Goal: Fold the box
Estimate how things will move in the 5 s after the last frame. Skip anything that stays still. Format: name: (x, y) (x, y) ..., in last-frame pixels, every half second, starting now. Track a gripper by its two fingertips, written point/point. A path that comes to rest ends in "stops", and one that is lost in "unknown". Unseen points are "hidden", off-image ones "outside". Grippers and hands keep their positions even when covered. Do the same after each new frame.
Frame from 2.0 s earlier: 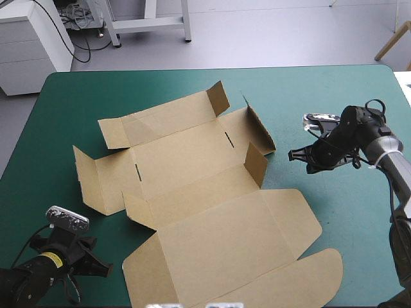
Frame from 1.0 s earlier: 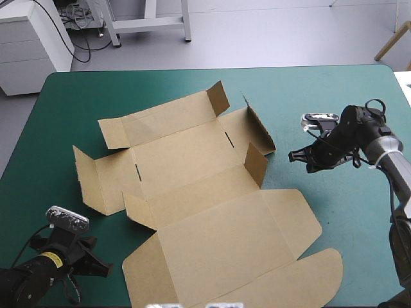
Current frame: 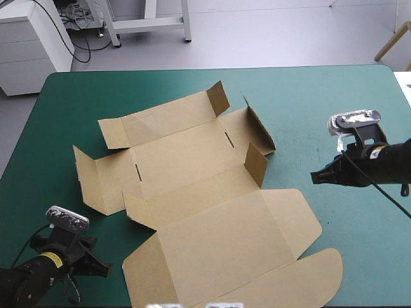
brown cardboard box: (207, 207) (207, 207) (207, 207) (207, 207) (207, 207) (207, 207) (209, 206) (212, 205) (215, 202) (209, 205) (199, 211)
left gripper: (91, 241)/(95, 243) (91, 241)/(95, 243) (91, 241)/(95, 243) (91, 241)/(95, 243) (91, 241)/(95, 243) (91, 241)/(95, 243) (92, 240)/(96, 242) (94, 238)/(99, 240) (93, 229)/(98, 231) (93, 224)/(97, 226) (93, 224)/(98, 226)
right gripper: (328, 180)/(331, 177) (321, 189)/(321, 180) (314, 197)/(311, 183) (302, 187)/(299, 168) (277, 160)/(283, 144) (257, 164)/(269, 157) (253, 169)/(265, 163) (256, 166)/(261, 163) (253, 160)/(255, 158) (237, 157)/(239, 154) (215, 156)/(216, 153)

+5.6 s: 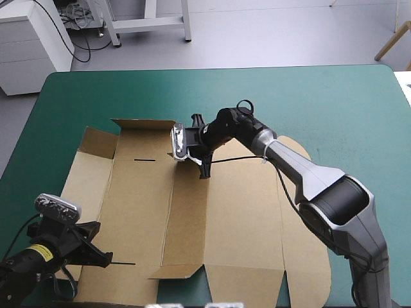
left gripper: (94, 225)/(98, 227) (93, 225)/(98, 227) (93, 225)/(97, 227) (92, 225)/(96, 227) (90, 225)/(94, 227) (88, 225)/(92, 227) (86, 213)/(91, 215) (103, 177)/(107, 179) (56, 162)/(59, 164) (17, 181)/(19, 184) outside
right gripper: (189, 155)/(189, 151) (219, 140)/(220, 131) (265, 138)/(270, 127) (323, 158)/(334, 153) (333, 195)/(344, 191) (343, 232)/(354, 230) (347, 247)/(358, 245) (347, 246)/(358, 244) (347, 244)/(358, 242) (349, 243)/(355, 242) (350, 243)/(354, 241)

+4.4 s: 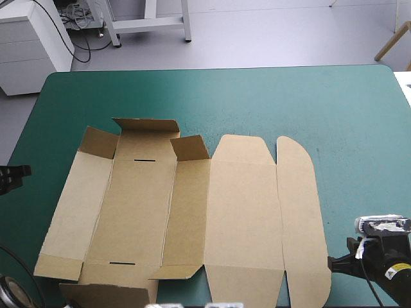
brown cardboard box: (187, 216) (187, 216) (187, 216) (187, 216) (187, 216) (187, 216) (187, 216) (188, 216) (190, 216) (193, 215) (198, 210)
left gripper: (17, 181)/(19, 184) outside outside outside (36, 211)/(37, 215) (70, 225)/(62, 229) (82, 228)/(71, 233) (88, 230)/(77, 235) (86, 232)/(78, 236) (87, 225)/(82, 228) (97, 192)/(94, 192)

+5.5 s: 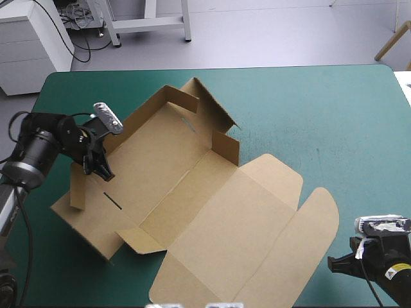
brown cardboard box: (202, 205) (210, 208) (218, 210) (225, 212) (228, 216) stops
left gripper: (107, 160)/(105, 158) (136, 149)/(134, 150) (164, 139)/(164, 141) (187, 132)/(187, 136) (189, 139)/(189, 144) stops
right gripper: (351, 243)/(354, 241) (351, 243)/(354, 241) (351, 243)/(354, 241) (351, 243)/(354, 241) (351, 243)/(354, 241) (341, 244)/(361, 241) (333, 243)/(365, 239) (339, 166)/(364, 165) (329, 126)/(328, 106) (319, 137)/(317, 117) (319, 156)/(315, 137)

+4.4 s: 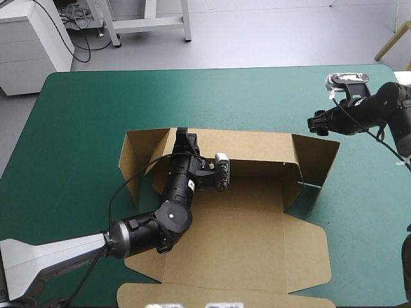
left gripper: (189, 141)/(189, 145) (189, 141)/(189, 145) (189, 141)/(189, 145) (188, 141)/(188, 145) (188, 141)/(188, 145) (188, 140)/(188, 145) (188, 140)/(188, 144) (188, 140)/(188, 144) (187, 136)/(188, 150) (186, 132)/(189, 155) (187, 138)/(190, 163)
right gripper: (319, 133)/(317, 114) (320, 149)/(316, 130) (317, 178)/(311, 158) (303, 206)/(291, 193) (292, 205)/(282, 193) (277, 200)/(272, 184) (277, 180)/(289, 170) (277, 177)/(289, 172) (277, 176)/(287, 173) stops

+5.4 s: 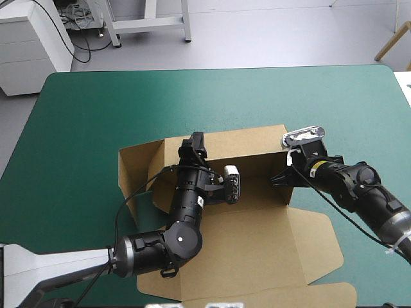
brown cardboard box: (234, 215) (234, 213) (234, 210) (232, 207) (228, 203) (229, 203) (227, 204) stops
left gripper: (188, 142)/(191, 170) (192, 144)/(195, 173) (193, 132)/(198, 161) (151, 101)/(166, 126) (71, 87)/(101, 101) (21, 122)/(52, 126) (11, 129)/(41, 133) (11, 129)/(41, 134) (12, 129)/(43, 133) (13, 131)/(43, 135) (13, 132)/(44, 137)
right gripper: (278, 176)/(285, 173) (278, 168)/(285, 166) (274, 155)/(281, 153) (274, 142)/(282, 140) (278, 133)/(287, 132) (276, 134)/(287, 132) (280, 131)/(296, 128) (288, 123)/(305, 120) (281, 136)/(300, 134) (275, 150)/(290, 148) (278, 151)/(287, 148)

